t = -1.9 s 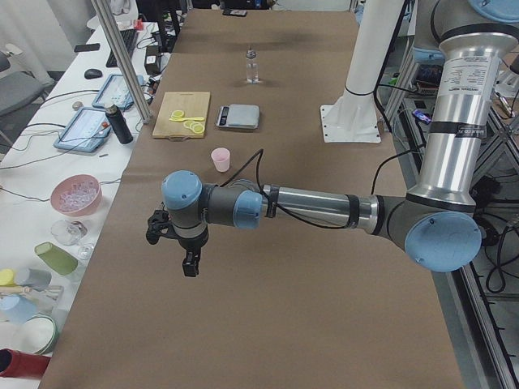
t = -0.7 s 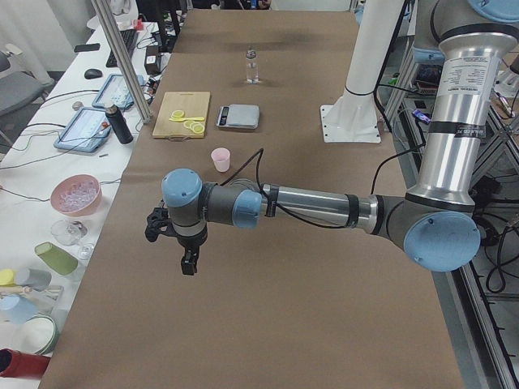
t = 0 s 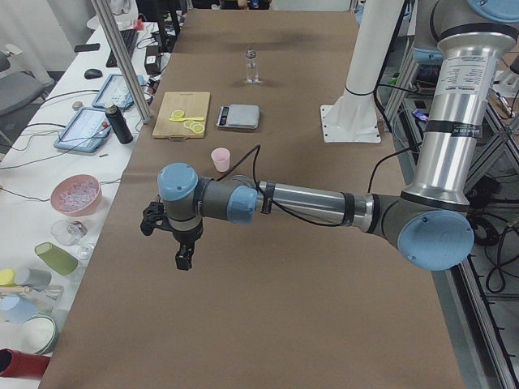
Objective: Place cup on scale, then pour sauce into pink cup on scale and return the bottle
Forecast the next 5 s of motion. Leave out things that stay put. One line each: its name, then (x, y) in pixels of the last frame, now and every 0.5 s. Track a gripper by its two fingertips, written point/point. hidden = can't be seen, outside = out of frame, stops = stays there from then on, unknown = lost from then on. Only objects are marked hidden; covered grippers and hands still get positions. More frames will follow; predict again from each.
pink cup: (221, 160) (221, 160) (221, 160) (221, 160) (221, 160) (221, 160) (221, 160) (221, 160) (221, 142) (222, 121) (225, 105)
robot's left gripper: (188, 266)/(197, 239) (185, 262)/(194, 235) (179, 229)/(185, 204) (201, 184)/(202, 163) (214, 170)/(214, 152) (214, 169)/(214, 153) (217, 169)/(216, 155) (221, 167)/(221, 156) (219, 161)/(219, 161) (215, 130)/(215, 130) (229, 106)/(229, 106)

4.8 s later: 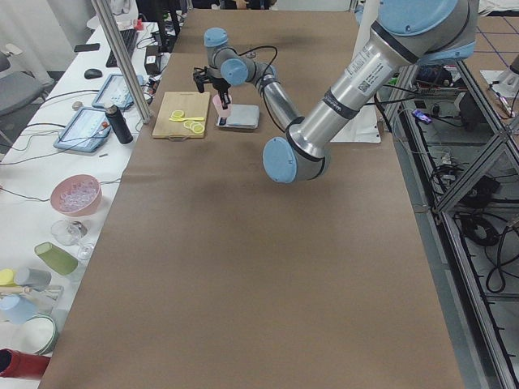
pink cup: (222, 105) (230, 104) (236, 104) (238, 105) stops
robot's left gripper: (225, 110)/(225, 110) (235, 106)/(234, 105) (241, 108)/(241, 108) (243, 111)/(242, 107) (243, 107)/(239, 95) (239, 120)/(235, 105) (233, 121)/(229, 106) (231, 121)/(227, 106) (231, 126)/(227, 111) (231, 129)/(228, 114) (231, 131)/(228, 116)
robot's right gripper: (250, 9)/(252, 4) (249, 9)/(251, 4) (249, 9)/(250, 4) (248, 9)/(250, 4) (244, 6)/(244, 1) (239, 8)/(237, 3) (242, 20)/(237, 13) (256, 24)/(251, 17) (267, 31)/(261, 24) (271, 38)/(264, 32) (270, 46)/(264, 38)

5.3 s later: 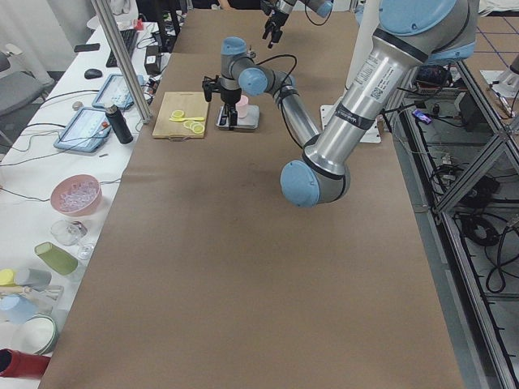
robot's right gripper: (269, 48)/(264, 40) (267, 55)/(262, 47) (267, 62)/(262, 53) (264, 68)/(259, 59) (261, 70)/(256, 61) (259, 70)/(254, 61) (258, 71)/(253, 62) (257, 72)/(253, 62) (256, 74)/(251, 64) (254, 74)/(250, 66) (250, 68)/(245, 61)

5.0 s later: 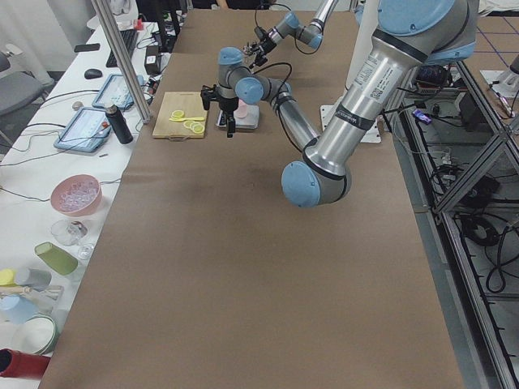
clear glass sauce bottle: (250, 63) (246, 62) (243, 61) (239, 62) (236, 65) (234, 68) (231, 70) (229, 73) stops
robot's left gripper: (230, 138)/(226, 124) (229, 138)/(226, 124) (225, 142)/(224, 127) (216, 157)/(217, 142) (212, 167)/(215, 152) (210, 170)/(213, 155) (209, 174)/(212, 159) (207, 179)/(210, 164) stops
robot's right gripper: (250, 68)/(246, 61) (243, 65)/(239, 57) (237, 68)/(233, 57) (238, 71)/(234, 58) (235, 72)/(232, 60) (232, 76)/(228, 63) (229, 77)/(226, 65) stops

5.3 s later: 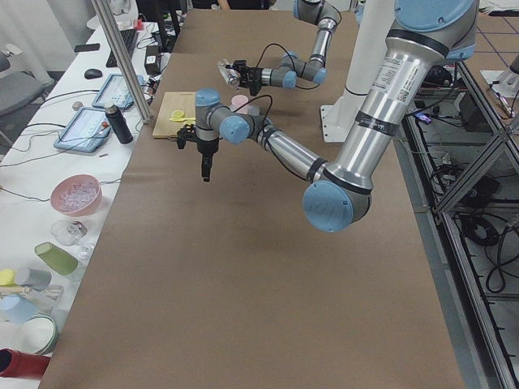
clear glass sauce bottle: (230, 75) (230, 75) (231, 71) (232, 66) (232, 60) (232, 55) stops
robot's left gripper: (207, 182)/(210, 167) (207, 182)/(210, 166) (207, 181)/(210, 166) (206, 179)/(209, 163) (206, 174)/(209, 159) stops
robot's right gripper: (228, 78)/(226, 67) (228, 78)/(226, 67) (230, 82)/(227, 70) (231, 78)/(228, 65) (233, 69)/(231, 58) (232, 60)/(231, 52) (230, 57)/(230, 50) (231, 60)/(231, 54) stops

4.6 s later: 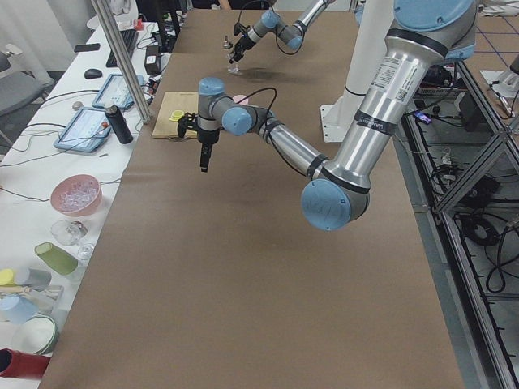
robot's left gripper: (205, 172)/(208, 157) (204, 172)/(208, 157) (204, 173)/(208, 157) (204, 173)/(208, 158) (204, 173)/(208, 158) (205, 173)/(208, 158) (204, 173)/(208, 157) (201, 174)/(204, 158) (188, 198)/(194, 177) (177, 254)/(186, 228) (191, 277)/(198, 249)
robot's right gripper: (231, 63)/(232, 57) (231, 63)/(232, 57) (232, 64)/(232, 56) (233, 63)/(234, 53) (243, 56)/(243, 48) (252, 38)/(252, 30) (244, 14)/(242, 5) (241, 9)/(239, 2) (250, 17)/(250, 10) (252, 16)/(253, 10) (253, 10)/(254, 5)

